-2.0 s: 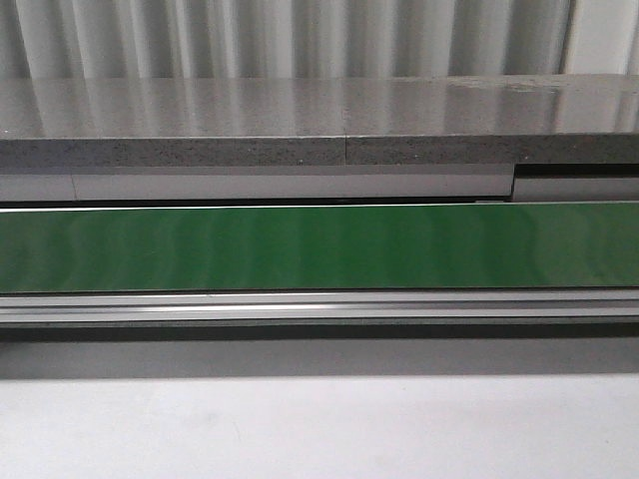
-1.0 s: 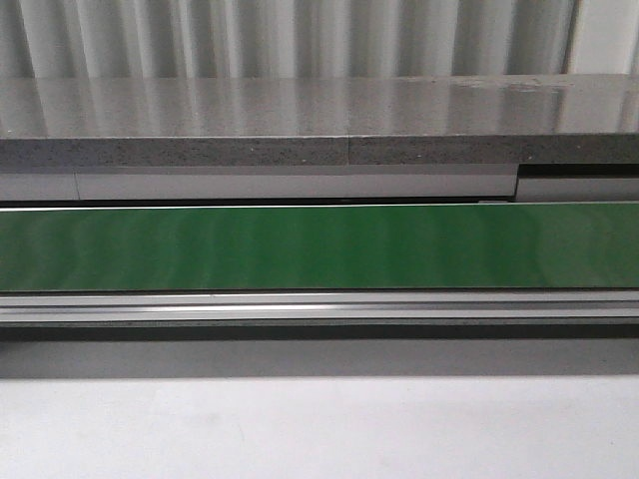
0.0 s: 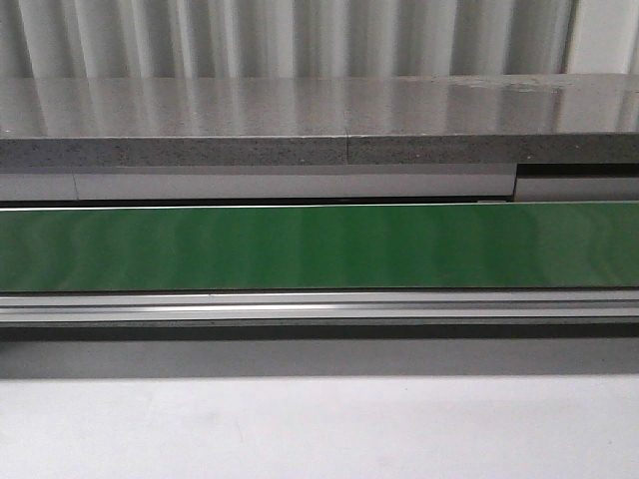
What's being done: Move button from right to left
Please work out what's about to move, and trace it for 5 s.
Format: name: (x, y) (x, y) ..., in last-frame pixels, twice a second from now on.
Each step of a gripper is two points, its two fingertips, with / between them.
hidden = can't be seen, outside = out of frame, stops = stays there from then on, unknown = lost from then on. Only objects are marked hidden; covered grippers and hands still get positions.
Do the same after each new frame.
yellow push button with blue base: hidden hidden hidden hidden hidden hidden hidden hidden hidden (637, 221) (618, 222)

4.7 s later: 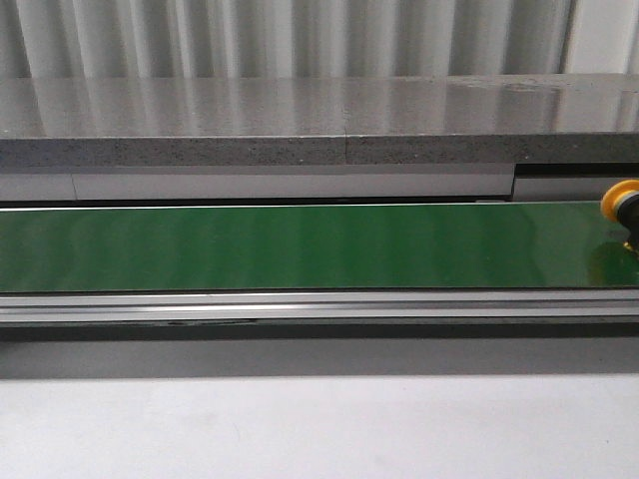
yellow push button with blue base: (637, 221) (604, 223) (571, 226) (537, 229) (509, 229) (470, 230) (434, 230) (397, 230) (360, 231) (322, 231) (285, 231)
robot's left gripper: outside outside outside outside outside outside outside outside (109, 153)/(180, 147) (241, 209)/(317, 181) (266, 270)/(342, 242)

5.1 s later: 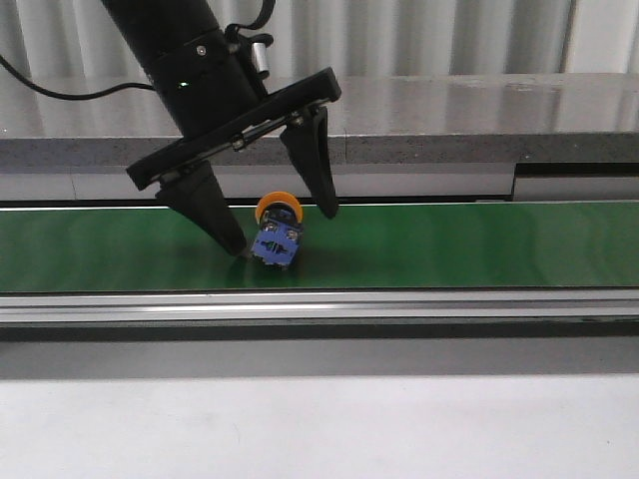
yellow push button with blue base: (278, 231) (274, 179) (159, 111) hidden hidden hidden hidden hidden hidden hidden hidden
robot's left gripper: (265, 280)/(341, 253) (289, 258)/(330, 243) (146, 130)/(186, 127) outside outside outside outside outside outside outside outside

